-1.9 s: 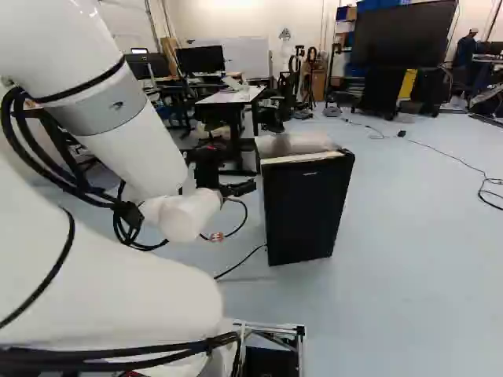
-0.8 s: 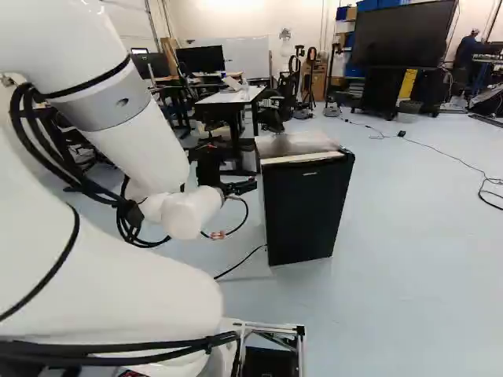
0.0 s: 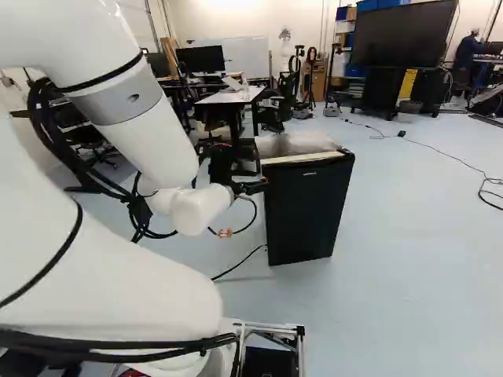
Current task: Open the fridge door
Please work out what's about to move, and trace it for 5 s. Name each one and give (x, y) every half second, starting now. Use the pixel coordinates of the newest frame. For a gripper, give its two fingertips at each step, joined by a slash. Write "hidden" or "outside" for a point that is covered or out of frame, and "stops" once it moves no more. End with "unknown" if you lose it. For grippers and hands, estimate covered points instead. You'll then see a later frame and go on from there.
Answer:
robot's right gripper: (231, 177)/(265, 180) (238, 173)/(271, 177) (246, 169)/(278, 174) (251, 166)/(282, 172) (255, 163)/(286, 170) (258, 162)/(288, 169) (261, 161)/(289, 168) (262, 162)/(290, 170) (263, 164)/(289, 173) (263, 165)/(289, 176) (263, 167)/(288, 179)

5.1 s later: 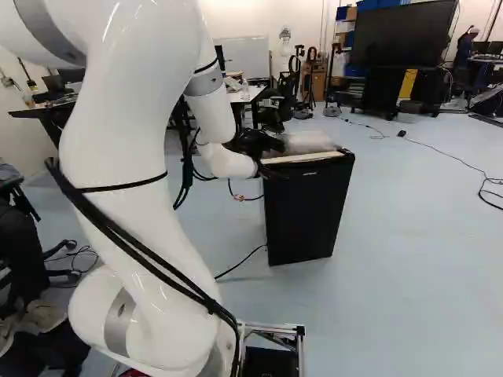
black mini fridge door: (305, 210) (305, 210) (305, 210) (306, 211) (311, 221) (315, 226) (327, 232) (335, 234) (336, 234) (340, 236) (348, 238)
robot's right gripper: (263, 167)/(287, 179) (262, 168)/(286, 181) (261, 168)/(285, 181) (267, 170)/(289, 186) (281, 182)/(297, 205) (294, 196)/(302, 227) (303, 203)/(310, 237) (311, 200)/(319, 234) (326, 198)/(334, 233) (343, 201)/(349, 237) (363, 207)/(366, 246)

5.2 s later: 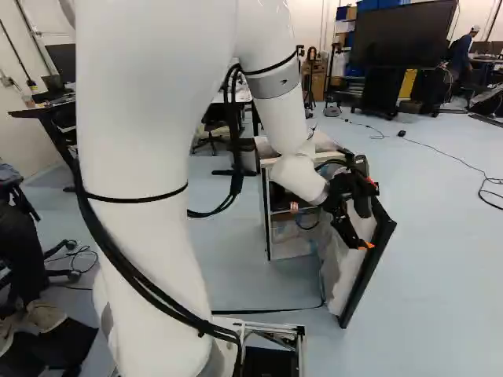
black mini fridge door: (353, 240) (357, 240) (362, 240) (368, 239) (371, 239) (369, 239) (359, 240) (353, 239) (348, 238) stops
robot's right gripper: (369, 209)/(372, 248) (374, 208)/(376, 246) (382, 204)/(384, 242) (394, 203)/(395, 240) (398, 202)/(399, 240) (392, 204)/(393, 242) (382, 206)/(387, 245) (371, 200)/(385, 239) (354, 193)/(377, 230) (335, 186)/(362, 218) (331, 185)/(358, 215)

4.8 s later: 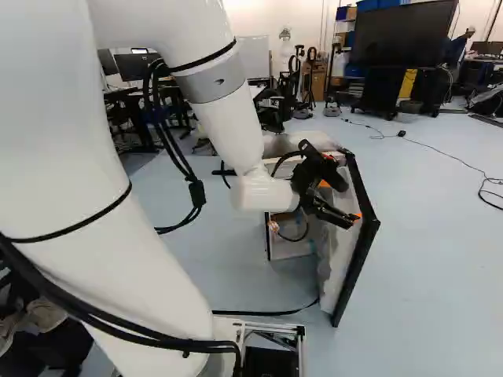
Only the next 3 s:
robot's right gripper: (334, 186)/(361, 217) (322, 182)/(350, 209) (296, 176)/(326, 196) (260, 174)/(292, 185) (233, 176)/(266, 181) (219, 179)/(253, 180) (216, 180)/(251, 180)

